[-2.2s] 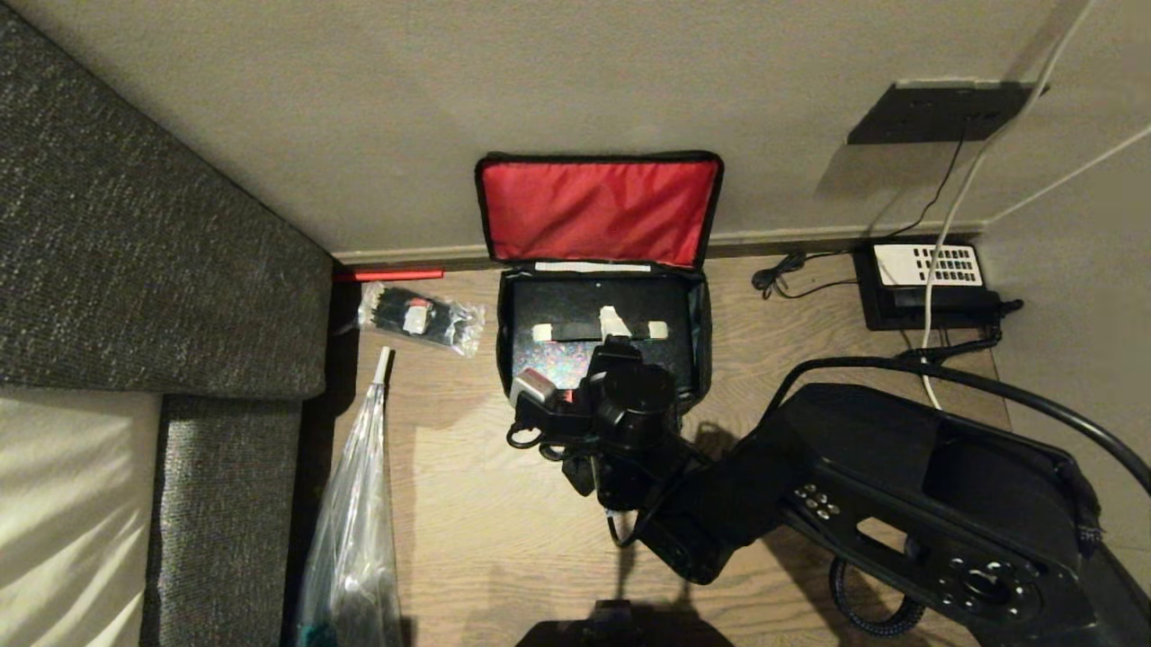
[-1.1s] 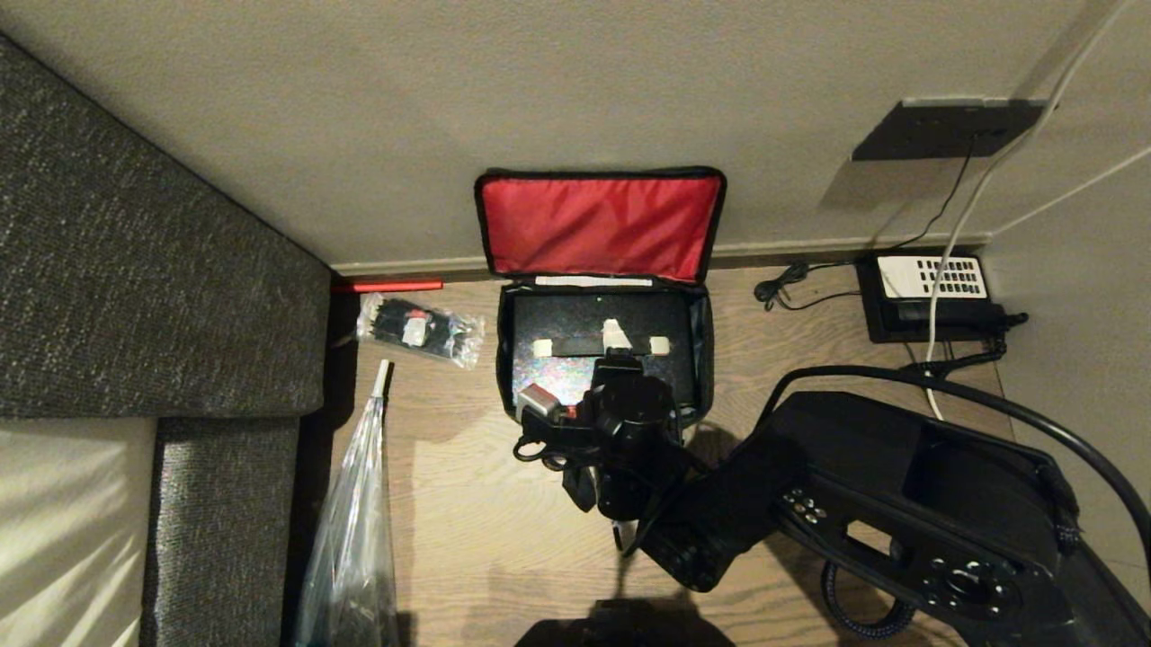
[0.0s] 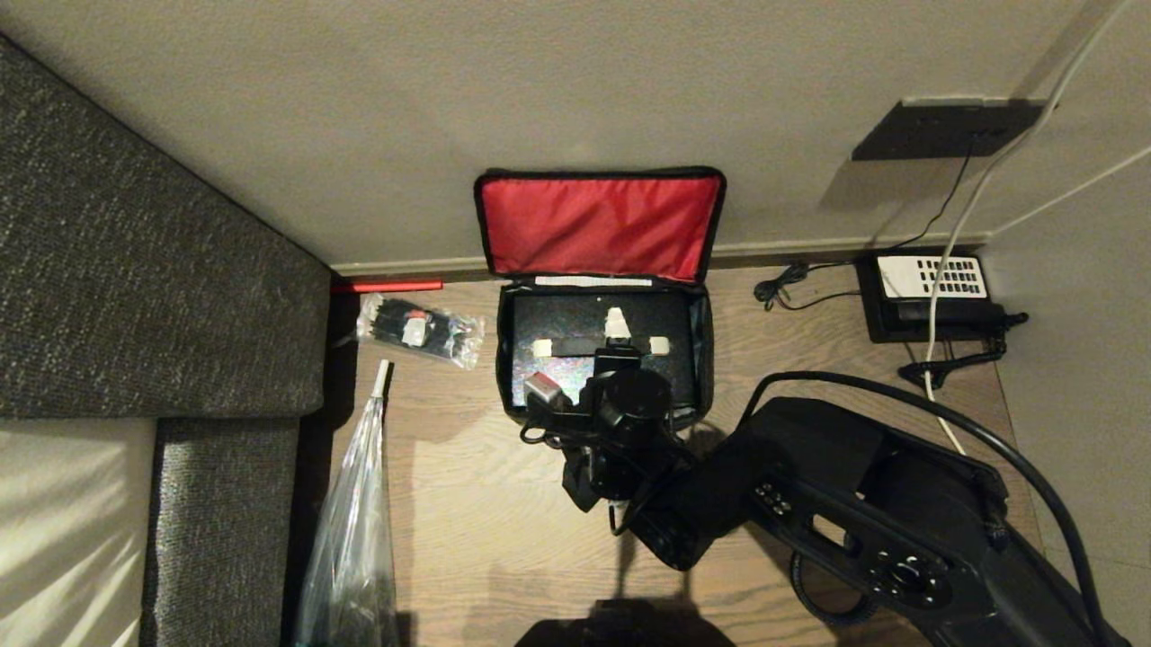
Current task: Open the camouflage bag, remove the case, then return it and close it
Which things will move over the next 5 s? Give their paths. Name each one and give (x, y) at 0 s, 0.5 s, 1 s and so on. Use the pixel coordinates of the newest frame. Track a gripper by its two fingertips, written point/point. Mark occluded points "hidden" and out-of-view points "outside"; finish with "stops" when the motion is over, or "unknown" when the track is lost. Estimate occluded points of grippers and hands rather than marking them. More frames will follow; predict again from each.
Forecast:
robot's right gripper: (600, 376)/(609, 319) (608, 363)/(618, 309) (613, 352)/(624, 301) (615, 347)/(627, 297) (613, 347)/(626, 297) (616, 345)/(621, 323) (615, 337)/(616, 333) (599, 325)/(600, 322) (595, 316)/(596, 312) (592, 307)/(593, 303) (594, 301)/(596, 297)

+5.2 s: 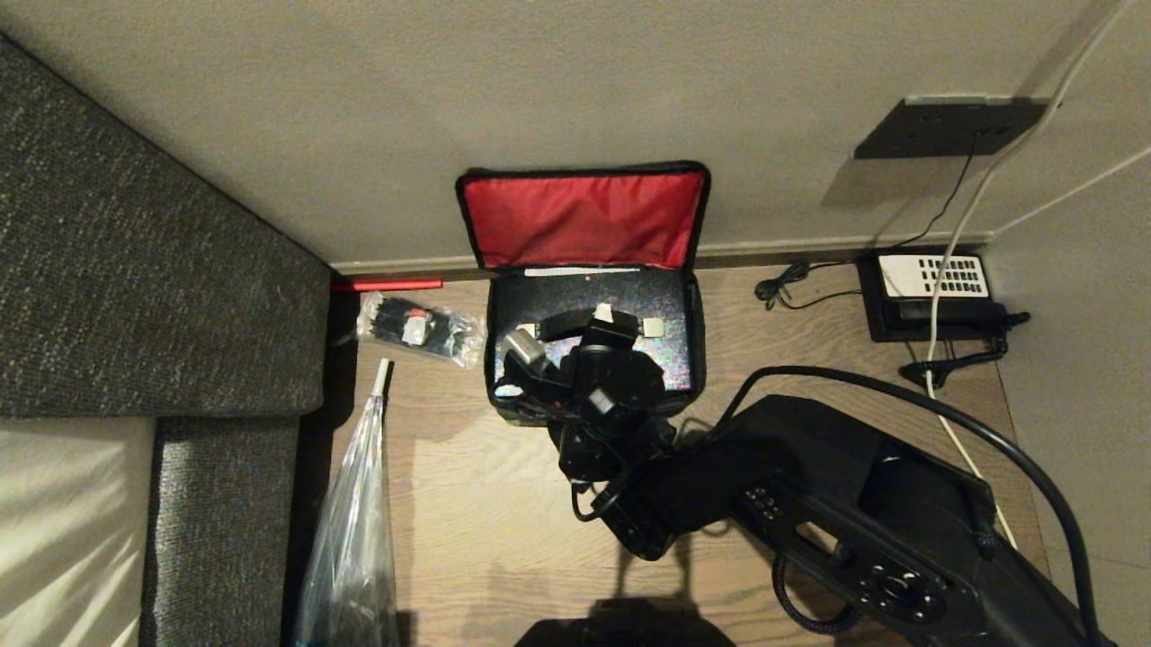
robot's right gripper: (590, 308)/(592, 304) (595, 311)/(597, 307) (601, 293)/(603, 289) (598, 300)/(601, 296) (590, 333)/(593, 329) (583, 339)/(586, 336) (584, 319)/(586, 315) (578, 296)/(582, 292) (582, 301)/(585, 296) (591, 294)/(594, 289) (599, 286)/(602, 281)

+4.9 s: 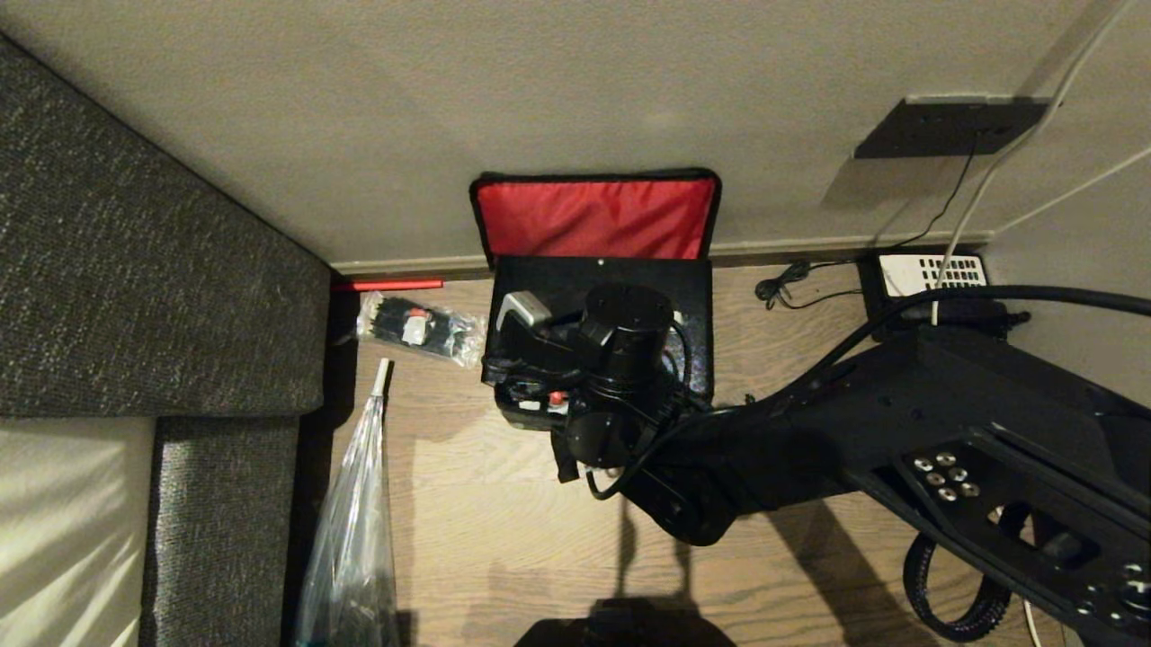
black case with handle: (599, 332) (600, 331) (599, 332) (598, 332) (597, 330) (599, 325) (603, 317) (607, 312) (619, 309) (630, 307) (653, 304)
robot's right gripper: (597, 289)/(600, 283) (600, 283)/(603, 278) (598, 285)/(601, 280) (595, 285)/(598, 279) (594, 282)/(596, 277) (598, 272)/(601, 266) (603, 258)/(606, 252) (609, 248)/(612, 242) (625, 242)/(628, 236) (638, 240)/(642, 233) (670, 243)/(674, 237)

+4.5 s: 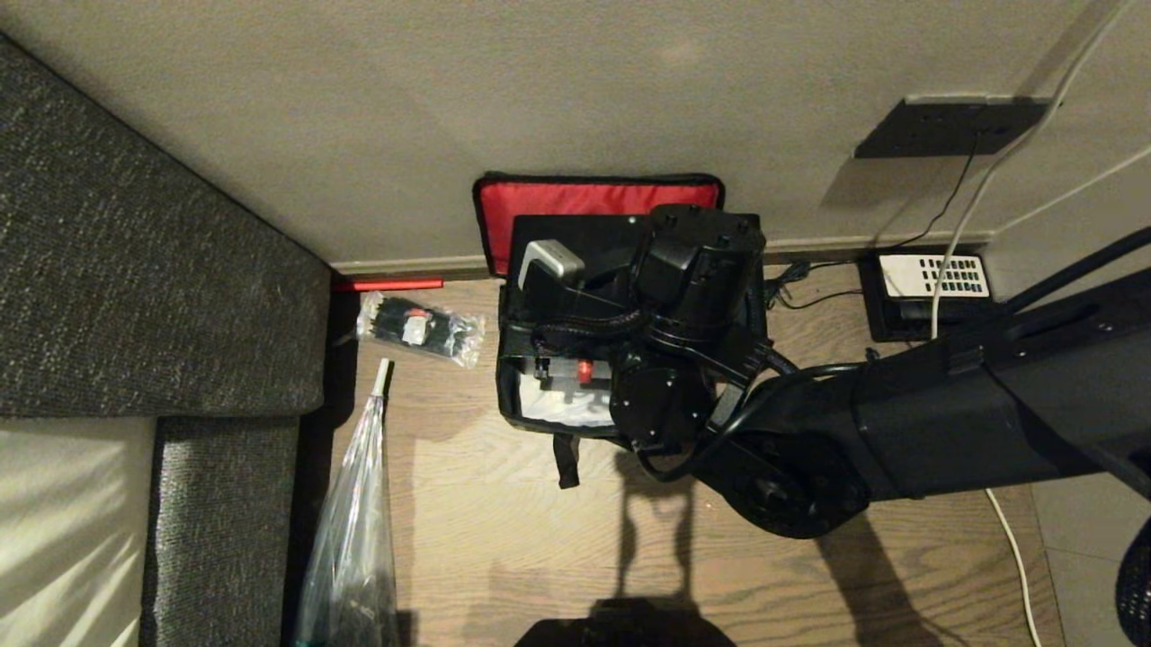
black case with handle: (631, 307) (654, 303) (673, 299) (694, 298) (723, 300) (766, 302) (805, 306) (833, 312) (851, 318) (866, 324) (865, 347)
robot's right gripper: (640, 241)/(643, 234) (672, 243)/(675, 236) (694, 239)/(697, 232) (719, 235)/(722, 229) (754, 237)/(758, 230) (809, 238)/(813, 231) (854, 242)/(859, 234) (893, 248)/(898, 241) (928, 252)/(933, 245) (949, 266)/(955, 259) (928, 302)/(933, 296)

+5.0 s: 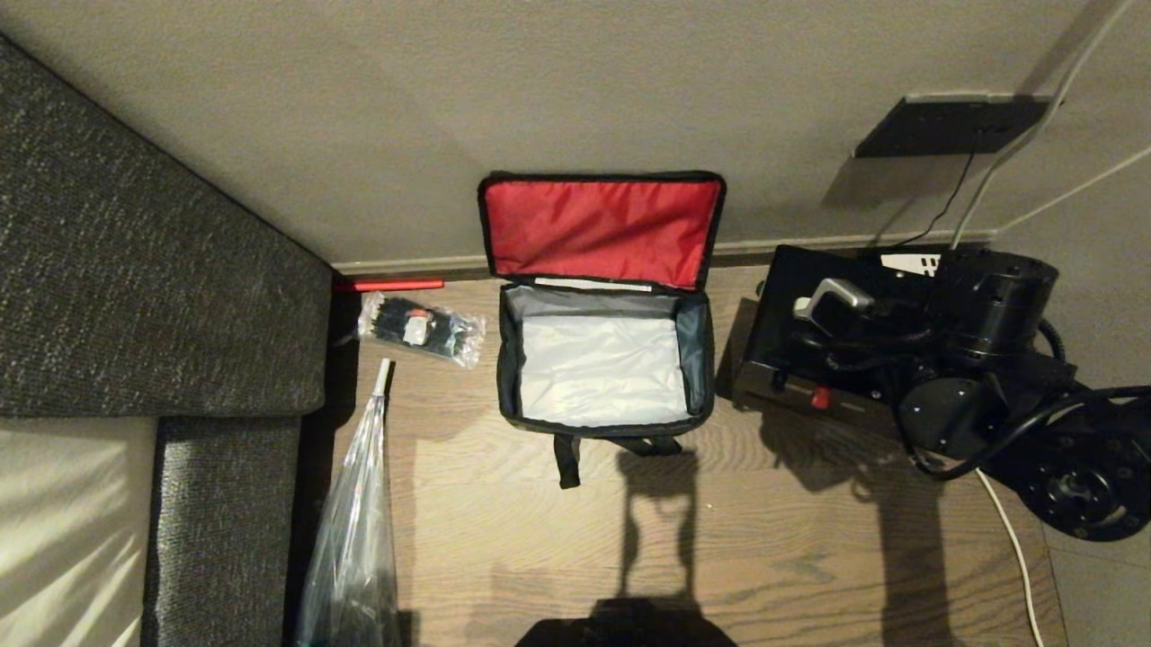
black case with handle: (865, 347) (837, 362) (829, 374) (826, 380) (823, 386) stops
robot's right gripper: (928, 302)/(933, 296) (893, 324)/(897, 319) (876, 342)/(879, 338) (859, 365)/(862, 361) (854, 385)/(865, 361) (827, 429)/(850, 378) (841, 411)/(859, 377) (987, 402)/(989, 401) outside outside outside

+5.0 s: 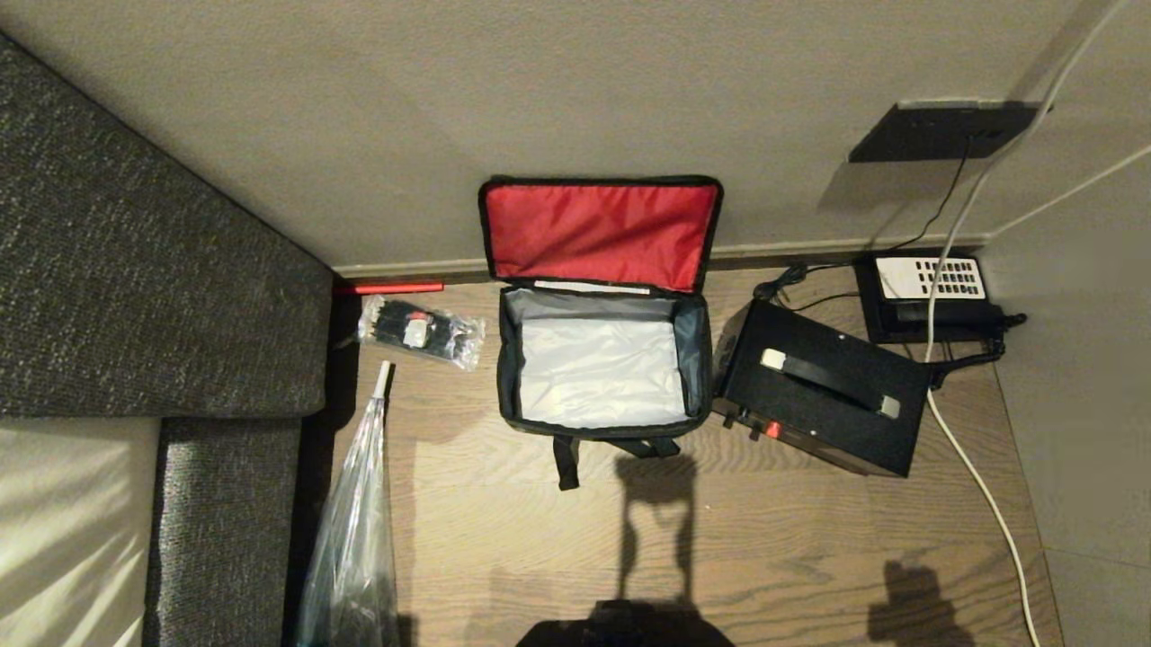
black case with handle: (822, 388) (822, 388) (822, 388) (816, 396) (812, 402) (807, 407) (804, 401) (801, 390) stops
camouflage bag with red-lined lid: (602, 306) (602, 306) (602, 306) (601, 319) (601, 328) (601, 334) (600, 329) (599, 318) stops

